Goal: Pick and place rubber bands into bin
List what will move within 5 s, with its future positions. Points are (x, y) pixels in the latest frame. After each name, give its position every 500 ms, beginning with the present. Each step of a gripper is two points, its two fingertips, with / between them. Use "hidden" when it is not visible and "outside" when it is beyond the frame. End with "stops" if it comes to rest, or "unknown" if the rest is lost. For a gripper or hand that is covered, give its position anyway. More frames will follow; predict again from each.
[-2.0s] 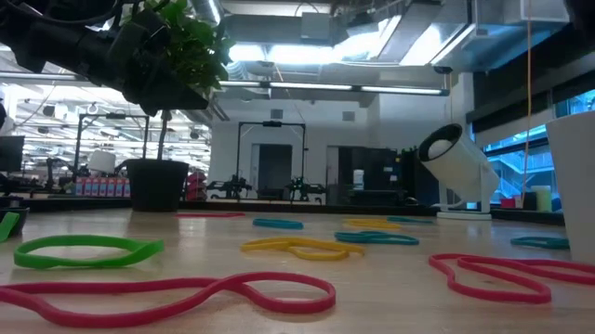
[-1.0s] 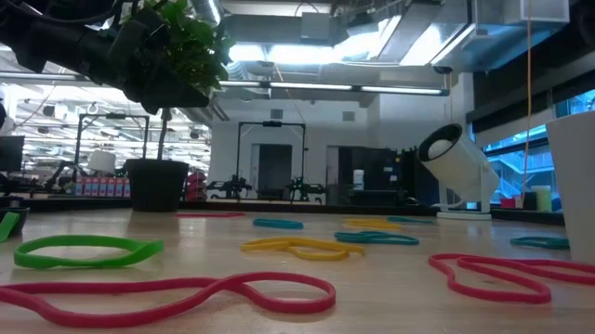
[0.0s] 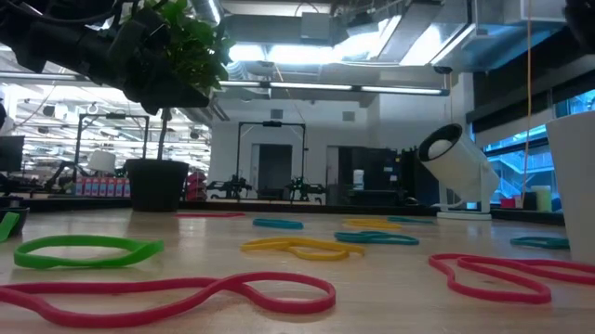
yellow rubber band: (373, 224) (373, 224) (373, 224) (373, 224) (381, 206) (430, 162) (539, 79) hidden hidden hidden hidden
robot's right gripper: outside (483, 144)/(487, 147) (340, 155)/(345, 158) (350, 225)/(355, 225) (370, 219)/(370, 219) (406, 132)/(406, 132) (529, 26)/(529, 26) outside outside outside outside

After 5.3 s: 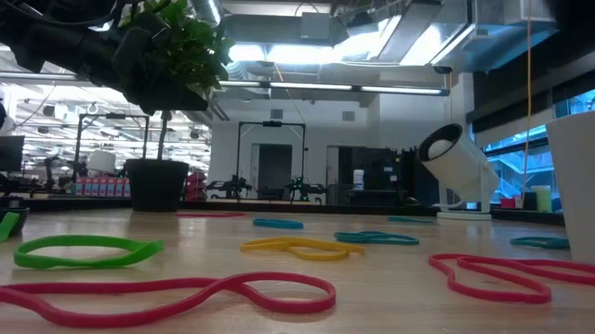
red rubber band: (210, 214) (210, 214) (210, 214) (210, 214) (210, 214) (210, 214) (209, 214) (207, 214) (263, 182) (296, 161) (314, 149)
robot's left gripper: (208, 107)/(208, 107) (208, 107)/(208, 106) (207, 110)/(207, 110) (205, 113)/(205, 112) (205, 122)/(208, 119) (212, 164)/(219, 164) (214, 215)/(219, 217) (215, 219)/(215, 219) (271, 158)/(271, 158) (308, 107)/(308, 107) (314, 99)/(314, 99)
robot's right gripper: outside (485, 130)/(495, 138) (418, 159)/(425, 162) (420, 187)/(420, 187) (414, 145)/(414, 147) (421, 157)/(421, 158) (421, 157)/(421, 159) (421, 156)/(421, 158) (418, 146)/(417, 148) (379, 88)/(378, 92) (313, 92)/(313, 93)

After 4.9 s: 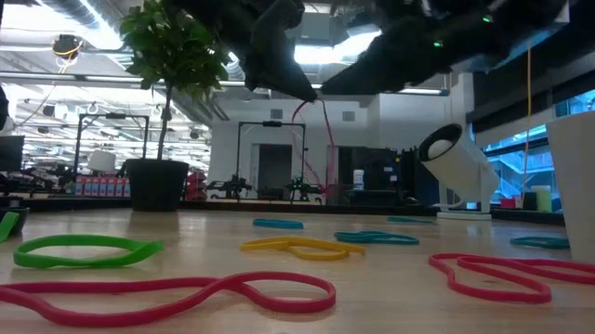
red rubber band: (314, 148) (312, 152) (308, 156) (323, 145) (355, 145) (399, 134) (475, 80) hidden hidden hidden hidden
robot's left gripper: (315, 99)/(315, 99) (312, 99)/(312, 99) (302, 110)/(302, 110) (308, 107)/(308, 106) (307, 105)/(313, 102) (298, 114)/(304, 111) (282, 144)/(283, 140) (236, 113)/(235, 107) (227, 104)/(226, 98) (228, 103)/(225, 96) (217, 120)/(213, 109)
robot's right gripper: (323, 88)/(322, 91) (308, 122)/(308, 118) (315, 122)/(315, 122) (334, 114)/(334, 114) (337, 118)/(337, 118) (374, 95)/(374, 95) (468, 37)/(467, 37) outside outside outside outside

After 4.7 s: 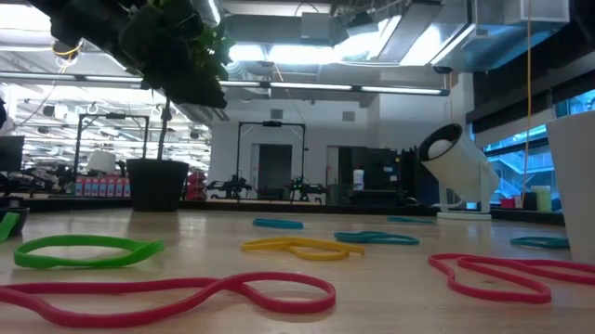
wide black band: (7, 222) (7, 222) (7, 222) (7, 222) (7, 222) (7, 222) (7, 222) (7, 222) (22, 220) (114, 198) (322, 110)
robot's left gripper: (226, 106)/(223, 99) (216, 120)/(212, 107) (216, 121)/(215, 111) (146, 132)/(156, 127) (23, 154)/(51, 158) outside/(1, 156) outside/(4, 194) outside (3, 235)/(3, 235) (102, 219)/(102, 219) (341, 83)/(341, 83)
robot's right gripper: outside outside (451, 82)/(451, 91) (409, 141)/(411, 149) (436, 154)/(434, 162) (467, 157)/(456, 165) (476, 142)/(463, 149) (500, 147)/(485, 154) (521, 94)/(504, 107) (522, 96)/(506, 110) (522, 111)/(507, 123)

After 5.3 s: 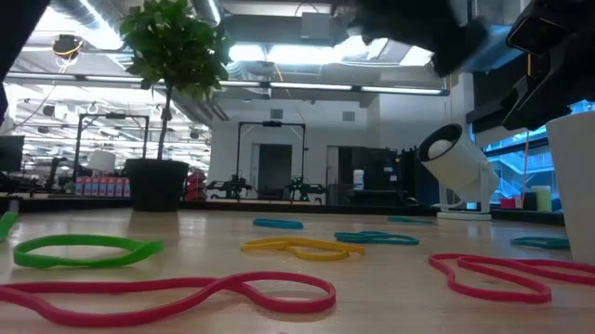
green rubber band: (6, 226) (6, 226) (6, 226) (6, 226) (6, 226) (6, 226) (6, 226) (5, 241) (115, 183) (385, 81) hidden
robot's left gripper: (464, 54)/(464, 54) outside outside (570, 97)/outside (400, 138)/(409, 138) (213, 163)/(219, 162) (40, 182)/(54, 178) outside/(1, 247) (111, 169)/(111, 169) (372, 29)/(372, 29) outside

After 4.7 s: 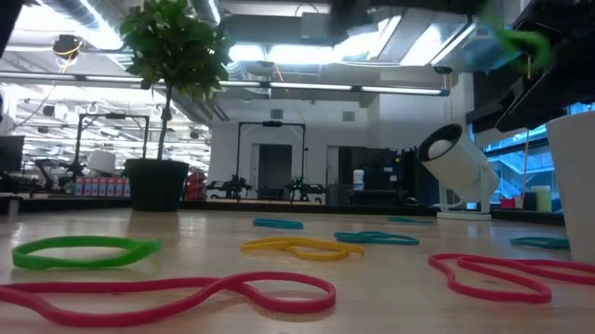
teal rubber band: (542, 242) (542, 242) (542, 242) (542, 242) (542, 242) (542, 242) (542, 242) (542, 242) (542, 242) (540, 238) (459, 159)
robot's left gripper: (480, 6)/(480, 6) outside outside (382, 160)/(389, 160) (237, 161)/(237, 161) (181, 142)/(181, 142) (189, 143)/(189, 143) (189, 161)/(189, 163) (178, 171)/(179, 173) stops
robot's right gripper: (512, 118)/(499, 128) (511, 117)/(499, 128) (511, 117)/(499, 128) (507, 107)/(495, 119) (504, 104)/(490, 114) (453, 147)/(452, 155) (476, 190)/(481, 195) (532, 225)/(553, 226) (542, 244)/(561, 240) (547, 250)/(548, 250) (463, 121)/(463, 121)

